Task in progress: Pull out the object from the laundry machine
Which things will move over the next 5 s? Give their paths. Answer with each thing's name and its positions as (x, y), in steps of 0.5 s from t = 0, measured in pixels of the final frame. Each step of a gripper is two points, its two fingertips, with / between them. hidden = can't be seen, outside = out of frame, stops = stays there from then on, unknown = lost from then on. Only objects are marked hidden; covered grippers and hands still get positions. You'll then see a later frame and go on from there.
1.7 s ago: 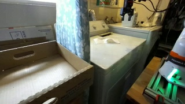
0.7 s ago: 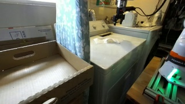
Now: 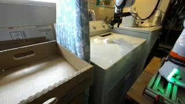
gripper: (118, 27)/(113, 29) (115, 32)/(111, 33) (112, 34)/(108, 35) (111, 34)/(107, 35) (111, 35)/(106, 36) (110, 34)/(106, 35) (109, 31)/(104, 31) (110, 33)/(104, 33) (111, 34)/(105, 34) stops

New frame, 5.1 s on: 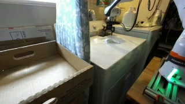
dark lint filter: (104, 32) (104, 32) (104, 33) (104, 33) (104, 33) (106, 34) (108, 34) (109, 34) (110, 34) stops
gripper: (111, 35)/(105, 35) (111, 35)/(105, 35) (111, 35)/(105, 35) (111, 34)/(105, 35) (111, 34)/(105, 35) (113, 34)/(107, 34) (114, 34)/(109, 34) (116, 34)/(110, 34) (124, 34)/(119, 35) (133, 32)/(128, 33) (131, 28)/(126, 30)

